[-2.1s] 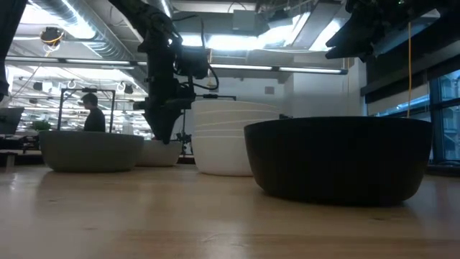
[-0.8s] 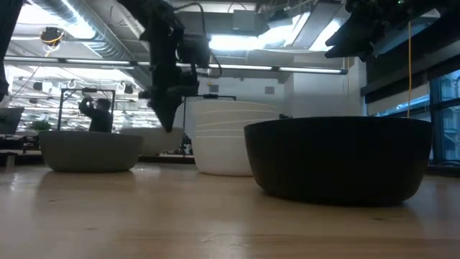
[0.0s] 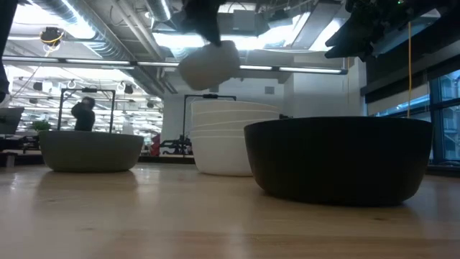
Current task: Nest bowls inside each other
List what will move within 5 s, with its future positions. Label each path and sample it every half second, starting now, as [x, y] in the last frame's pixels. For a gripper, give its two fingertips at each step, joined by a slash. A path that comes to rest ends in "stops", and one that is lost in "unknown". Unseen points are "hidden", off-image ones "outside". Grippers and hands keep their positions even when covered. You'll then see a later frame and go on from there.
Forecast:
beige bowl: [209, 65] [232, 37] [230, 85] [230, 98] [231, 102] stops
robot's left gripper: [219, 46]/[219, 46] [238, 10]/[238, 10] [238, 76]/[238, 76] [238, 88]/[240, 87] [244, 64]/[248, 61] [189, 28]/[193, 23] [133, 59]/[137, 58] [119, 114]/[127, 116] [115, 130]/[123, 132] [111, 143]/[118, 147] [115, 145]/[115, 145]

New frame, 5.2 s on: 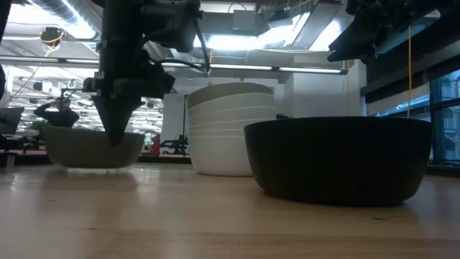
gray bowl: [94, 148] [122, 100] [162, 86] [202, 72] [221, 76] [225, 89] [226, 94] stops
robot's left gripper: [116, 143]/[116, 143] [145, 85]/[145, 85] [206, 26]/[206, 26] [225, 38]/[225, 38] [234, 70]/[234, 70] [238, 77]/[239, 75] [259, 57]/[264, 48] [231, 3]/outside [192, 15]/[194, 5] [168, 14]/[166, 2] [166, 17]/[164, 6]
robot's right gripper: [329, 50]/[328, 60] [328, 48]/[326, 58] [327, 46]/[325, 56] [325, 44]/[324, 55] [325, 44]/[324, 55] [326, 45]/[325, 56] [326, 45]/[324, 55] [342, 20]/[334, 39] [341, 23]/[333, 44] [338, 76]/[335, 95] [354, 118]/[358, 130]

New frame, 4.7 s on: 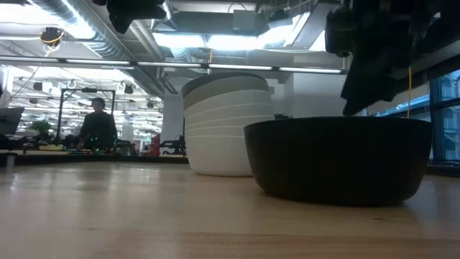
beige bowl: [227, 99] [227, 99] [227, 99] [227, 99] [227, 99] [227, 99] [228, 100] [232, 106] stops
gray bowl: [226, 94] [226, 94] [226, 94] [226, 94] [226, 94] [226, 94] [226, 94] [233, 98] stops
black bowl: [338, 160] [338, 160] [332, 122] [326, 83] [299, 35] [257, 23] [237, 55] [237, 77] [236, 84] stops
robot's left gripper: [166, 17]/[164, 6] [166, 17]/[164, 5] [166, 17]/[164, 5] [166, 17]/[164, 5] [166, 16]/[163, 4] [166, 15]/[164, 3] [166, 16]/[164, 3] [166, 16]/[164, 4] [166, 16]/[164, 4] [165, 17]/[164, 4] outside
robot's right gripper: [346, 99]/[346, 115] [355, 126]/[359, 137] [364, 149]/[367, 153] [366, 151]/[366, 151] [307, 59]/[307, 60] [270, 35]/[270, 35] [250, 66]/[250, 66] [255, 87]/[255, 87] [250, 82]/[252, 84] [230, 28]/[234, 36] outside

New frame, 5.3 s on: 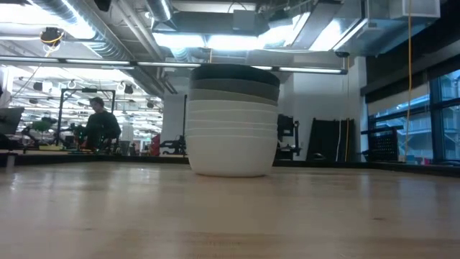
robot's left gripper: outside [142, 13]/[141, 6] [139, 36]/[140, 31] [136, 50]/[138, 46] stops
robot's right gripper: outside [323, 19]/[324, 27] [337, 25]/[337, 34] [338, 38]/[339, 45] [338, 45]/[341, 50] stops

